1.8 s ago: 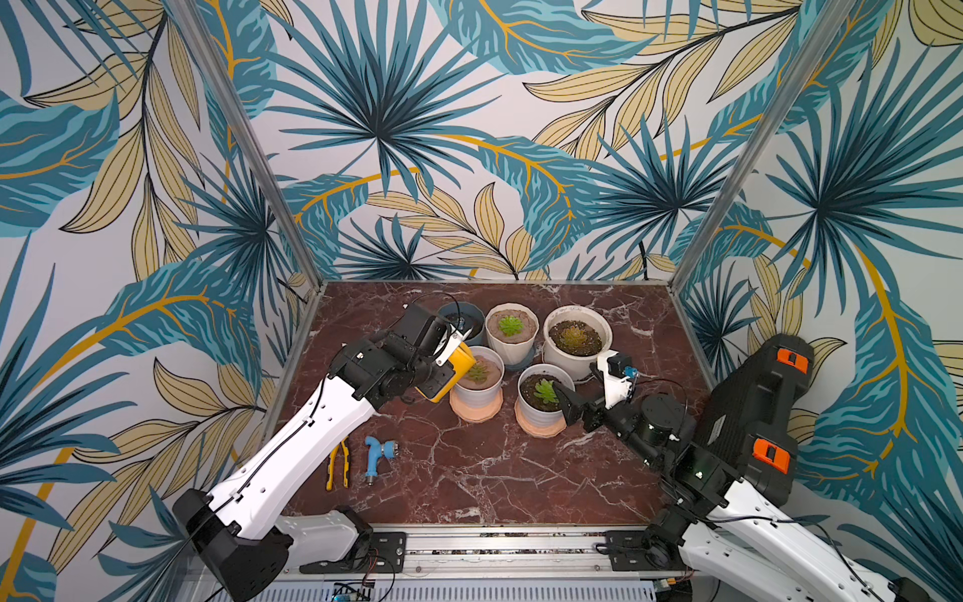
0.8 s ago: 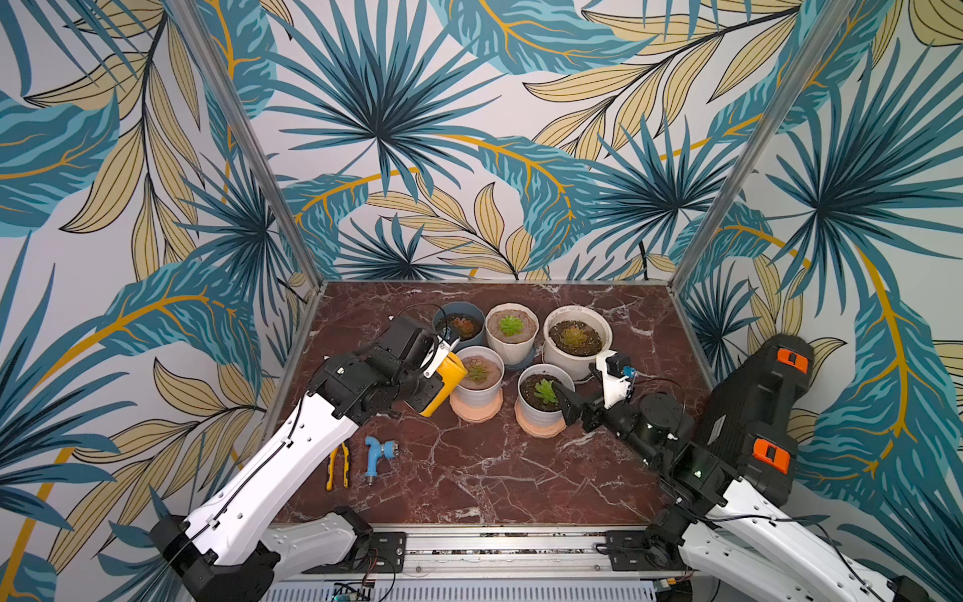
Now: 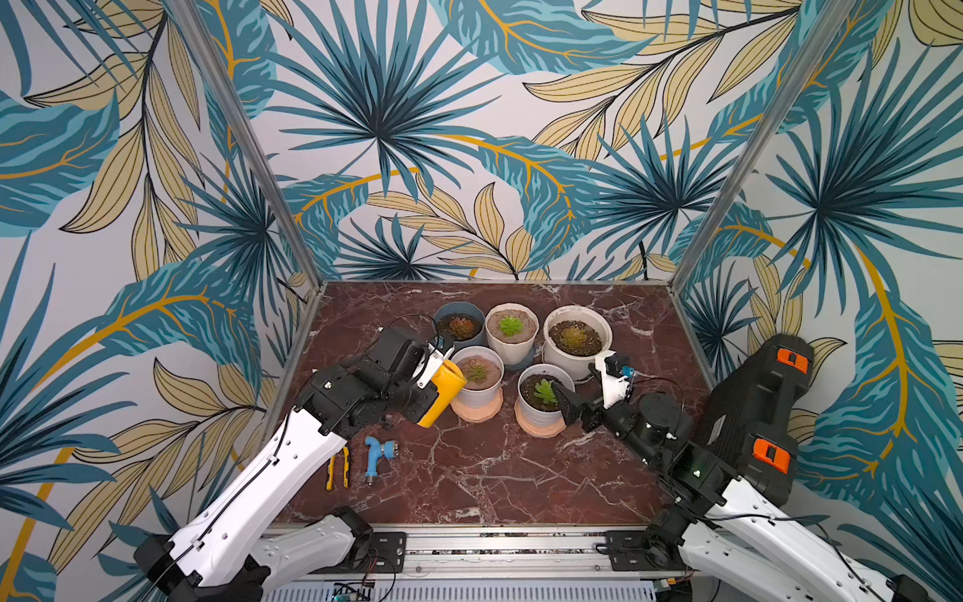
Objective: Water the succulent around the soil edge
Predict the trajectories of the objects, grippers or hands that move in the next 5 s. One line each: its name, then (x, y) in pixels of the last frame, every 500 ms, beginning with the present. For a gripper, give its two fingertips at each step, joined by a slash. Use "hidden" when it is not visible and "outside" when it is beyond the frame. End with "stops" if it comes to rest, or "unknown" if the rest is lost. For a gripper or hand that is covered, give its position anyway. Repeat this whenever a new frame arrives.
yellow watering can: (438, 390) (450, 396) (459, 392) (468, 385) (476, 377) (477, 370) (472, 363) (461, 355) (457, 347) stops
left gripper: (424, 406)/(417, 399) (435, 412)/(427, 405) (444, 408)/(437, 401) (454, 400)/(447, 392) (463, 392)/(455, 384) (465, 384)/(458, 376) (462, 376)/(454, 368) (450, 372)/(442, 365) (441, 374)/(432, 368) (442, 368)/(433, 361) (442, 361)/(434, 354)

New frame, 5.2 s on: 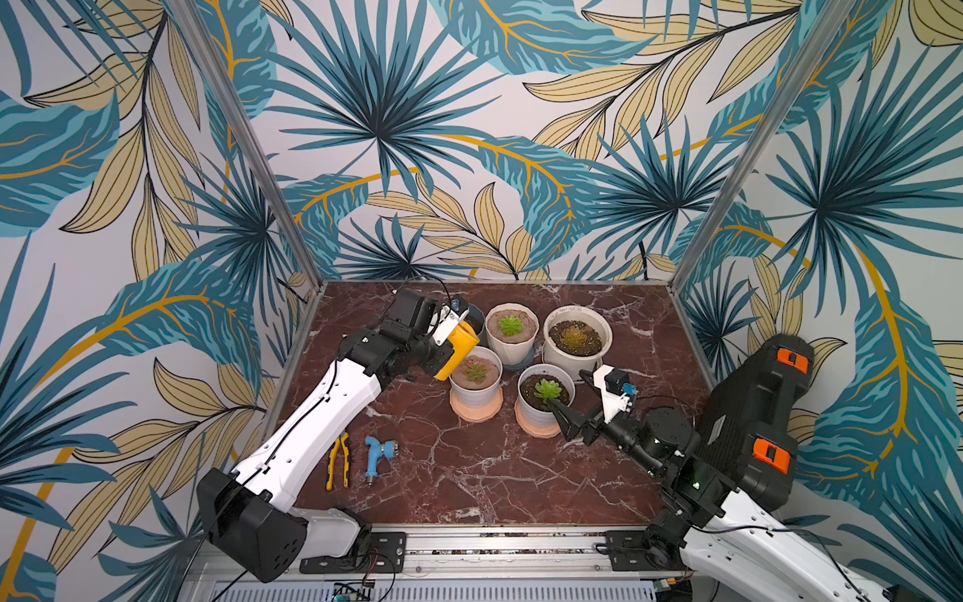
yellow watering can: (453, 346) (455, 338) (459, 330) (458, 324) (455, 321) (452, 318) (450, 316) (444, 318) (439, 319) (435, 323) (430, 331)
left gripper: (442, 358)/(435, 351) (447, 350)/(439, 343) (452, 341)/(444, 334) (454, 333)/(447, 326) (454, 330)/(445, 323) (453, 327)/(444, 320) (453, 324)/(444, 317) (447, 327)/(438, 319) (442, 329)/(433, 322) (438, 334)/(429, 326) (432, 343)/(423, 335)

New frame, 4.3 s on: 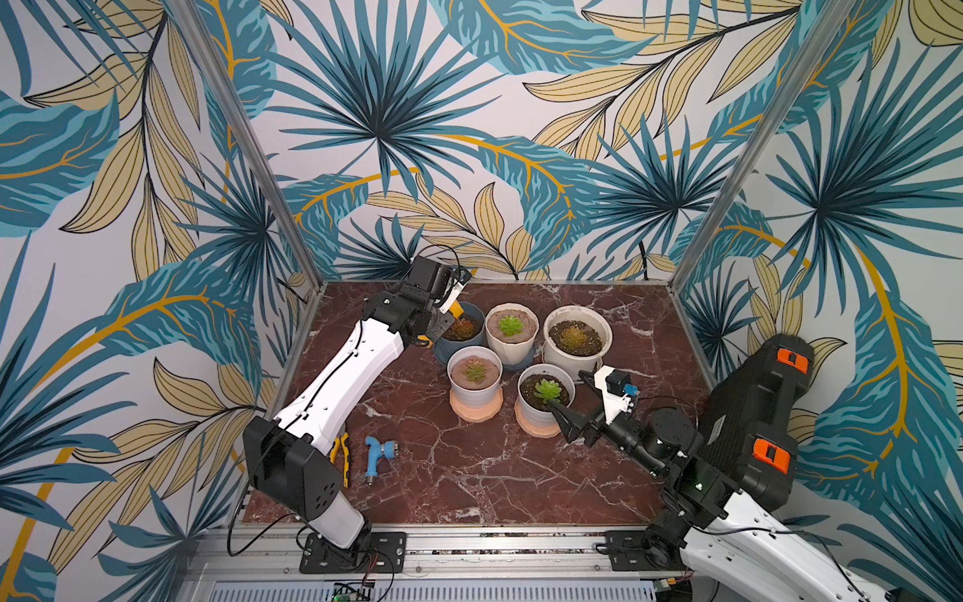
yellow watering can: (438, 319) (432, 328) (430, 334) (430, 342) (433, 346) (440, 348) (449, 345) (460, 341) (464, 330) (465, 322) (459, 309)
left gripper: (441, 330)/(432, 322) (433, 340)/(424, 332) (431, 346)/(422, 339) (427, 355)/(418, 347) (428, 359)/(419, 352) (431, 361)/(423, 353) (436, 358)/(429, 350) (449, 353)/(441, 346) (455, 343)/(447, 335) (455, 334)/(447, 326) (445, 334)/(436, 328)

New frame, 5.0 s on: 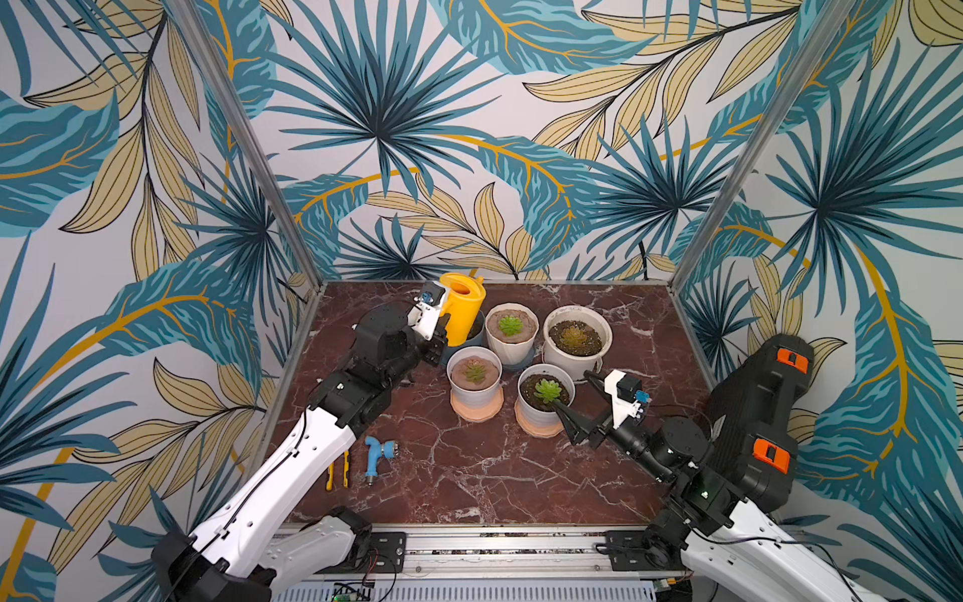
yellow watering can: (459, 309) (463, 322) (469, 334) (472, 335) (477, 334) (478, 327) (479, 321) (484, 318) (494, 315) (500, 318) (509, 324)
left gripper: (445, 334)/(436, 328) (448, 346)/(439, 340) (457, 349)/(450, 341) (463, 346)/(455, 338) (469, 343)/(461, 335) (474, 335)/(466, 328) (479, 327)/(469, 319) (484, 324)/(476, 316) (495, 321)/(486, 313) (504, 324)/(495, 317) (513, 331)/(504, 323)

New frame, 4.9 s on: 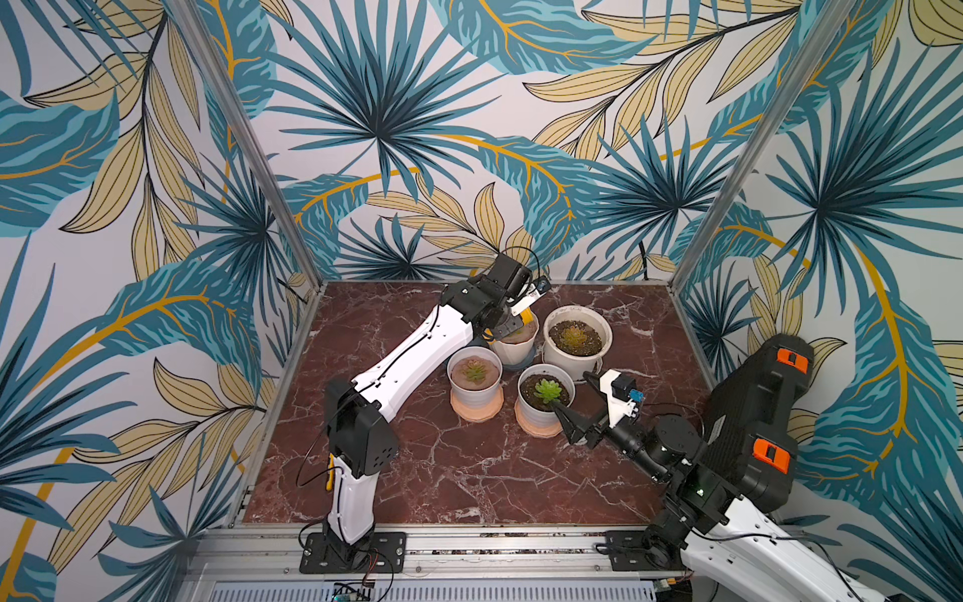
yellow watering can: (507, 324) (515, 328) (519, 331) (516, 338) (510, 344) (505, 348) (501, 349) (494, 346) (487, 340) stops
left gripper: (512, 330)/(503, 322) (518, 335)/(509, 327) (520, 340)/(511, 332) (516, 347)/(506, 340) (509, 354)/(500, 346) (503, 358)/(494, 351) (500, 359)/(491, 352) (496, 357)/(487, 350) (489, 354)/(480, 346) stops

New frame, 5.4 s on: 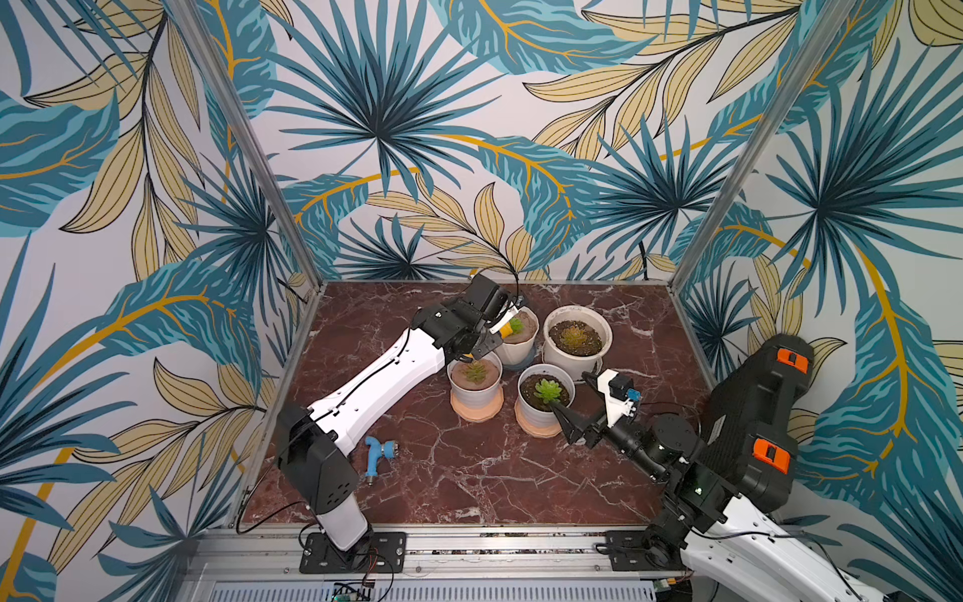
yellow watering can: (486, 331) (471, 336) (420, 382) (423, 407) (435, 417) (437, 425) stops
left gripper: (489, 345)/(480, 337) (456, 370)/(447, 364) (406, 402)/(393, 400) (420, 425)/(409, 422) (434, 436)/(423, 435) (446, 446)/(432, 447) (463, 440)/(440, 449) (431, 415)/(380, 419) (390, 390)/(319, 381) (394, 390)/(334, 374) (400, 390)/(343, 373)
right gripper: (551, 400)/(582, 372) (549, 402)/(581, 373) (552, 391)/(588, 366) (557, 386)/(598, 367) (560, 387)/(599, 368) (560, 393)/(598, 371) (553, 408)/(587, 381) (510, 439)/(540, 415) (459, 473)/(485, 455) (449, 469)/(468, 456) (447, 455)/(457, 448)

